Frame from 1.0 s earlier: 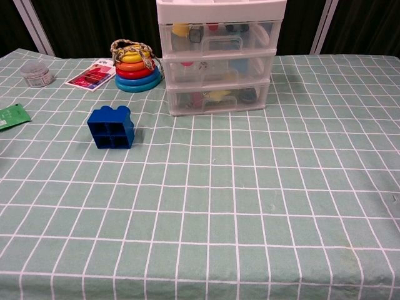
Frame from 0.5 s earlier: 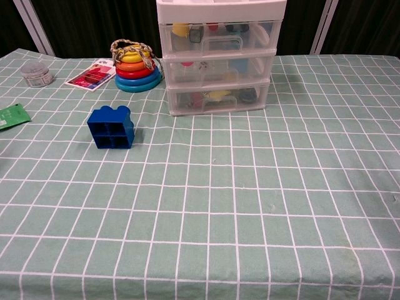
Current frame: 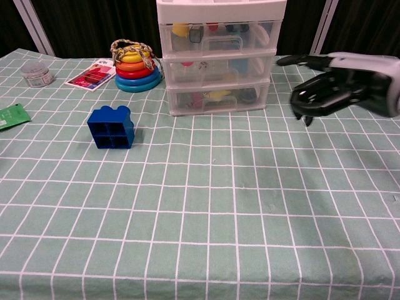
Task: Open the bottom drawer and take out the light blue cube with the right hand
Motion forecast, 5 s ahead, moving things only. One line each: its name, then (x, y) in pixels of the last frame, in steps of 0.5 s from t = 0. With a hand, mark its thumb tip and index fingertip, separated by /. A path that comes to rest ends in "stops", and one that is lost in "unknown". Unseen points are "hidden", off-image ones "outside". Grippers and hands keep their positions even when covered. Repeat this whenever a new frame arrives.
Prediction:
light blue cube: (238, 66) (238, 66) (236, 66) (233, 68) (236, 74) (236, 74) (236, 74) (238, 80) (240, 90) (241, 93) (241, 93)
clear plastic drawer: (217, 66) (217, 66) (214, 66) (211, 68) (211, 74) (211, 74) (211, 74) (212, 82) (213, 92) (214, 96) (214, 96)
five-fingered robot hand: (292, 100)/(276, 62) (216, 99)/(210, 78) (202, 95)/(199, 78) (201, 98)/(193, 84) (214, 117)/(203, 91) (242, 98)/(227, 65) (246, 94)/(229, 67) (246, 104)/(227, 83) (254, 116)/(230, 91) (259, 98)/(230, 54) (244, 86)/(217, 52)

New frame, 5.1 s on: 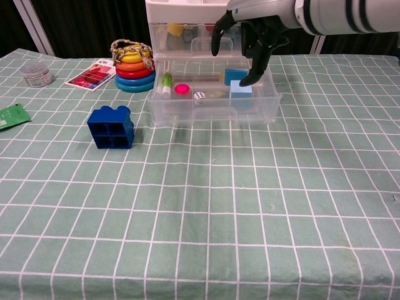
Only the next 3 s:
light blue cube: (241, 93) (241, 93) (239, 95) (224, 89) (232, 161) (233, 189) (233, 189)
five-fingered robot hand: (240, 84)/(214, 54) (242, 97)/(223, 77) (244, 100)/(229, 86) (230, 97)/(211, 79) (241, 170)/(217, 152) (252, 154)/(201, 103) outside

